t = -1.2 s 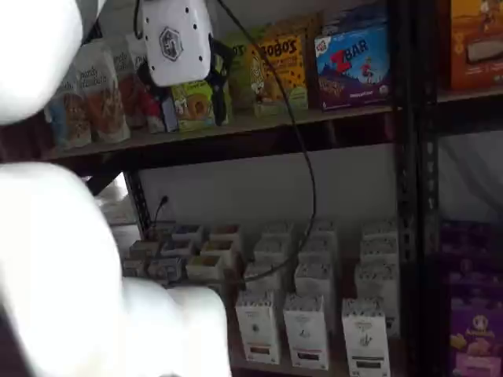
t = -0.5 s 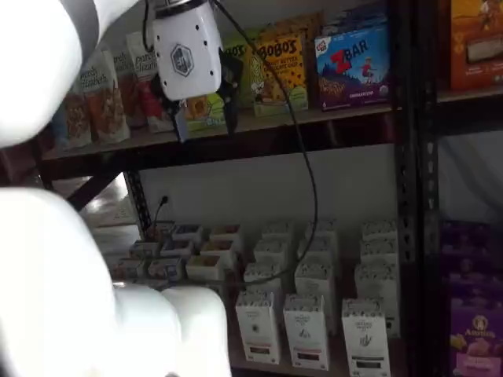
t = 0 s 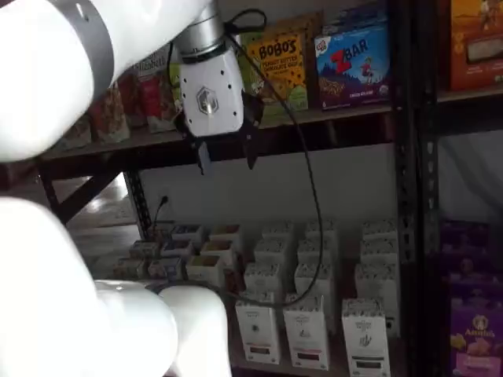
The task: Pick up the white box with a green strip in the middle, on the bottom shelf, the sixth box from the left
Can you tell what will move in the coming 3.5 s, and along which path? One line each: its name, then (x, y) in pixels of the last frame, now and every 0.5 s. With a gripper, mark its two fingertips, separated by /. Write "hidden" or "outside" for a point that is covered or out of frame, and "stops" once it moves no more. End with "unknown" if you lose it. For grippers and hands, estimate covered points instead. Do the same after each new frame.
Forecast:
gripper: (207, 166)/(250, 162) (227, 197)/(267, 193) (244, 237)/(282, 235) (262, 265)/(299, 264) (270, 289)/(305, 287) (277, 301)/(310, 300) (288, 305)/(320, 304) (303, 306)/(336, 305)

